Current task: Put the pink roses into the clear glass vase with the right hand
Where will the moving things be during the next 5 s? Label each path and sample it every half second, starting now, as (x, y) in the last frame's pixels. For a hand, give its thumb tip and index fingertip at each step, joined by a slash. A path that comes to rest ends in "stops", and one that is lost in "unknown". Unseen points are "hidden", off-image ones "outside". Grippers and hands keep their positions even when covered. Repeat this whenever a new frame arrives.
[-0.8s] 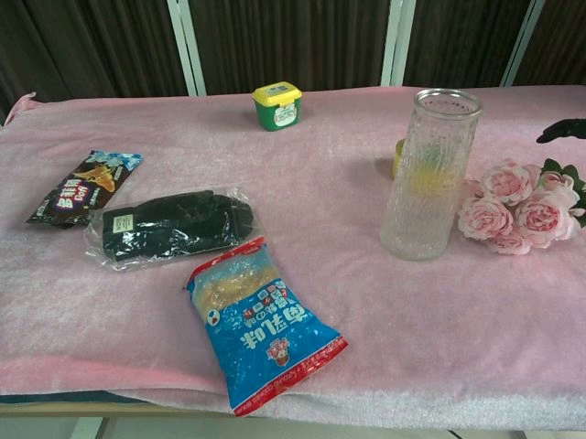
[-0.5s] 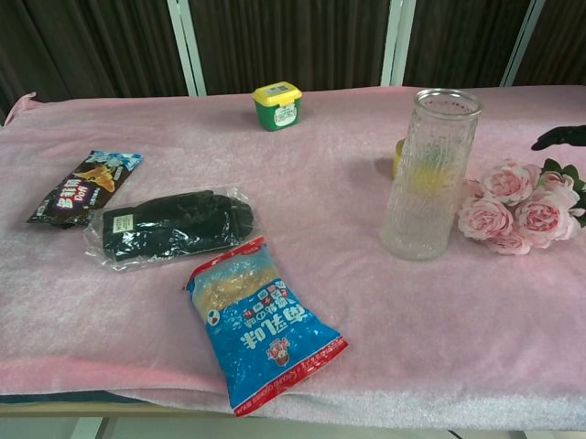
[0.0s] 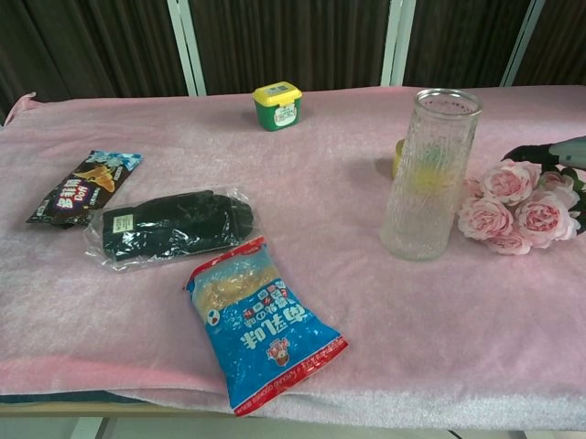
pink rose bouquet: (529, 207) (546, 202) (561, 76) (555, 16) (502, 12) (488, 20) (488, 43) (481, 52) (477, 63) stops
right robot hand: (575, 214)/(502, 160) (559, 212)/(518, 178) (578, 100)/(552, 74) outside outside outside (476, 9)/(467, 2) (464, 33)/(456, 21) (456, 60)/(451, 43) (496, 115)/(486, 85) (561, 174)/(552, 106)

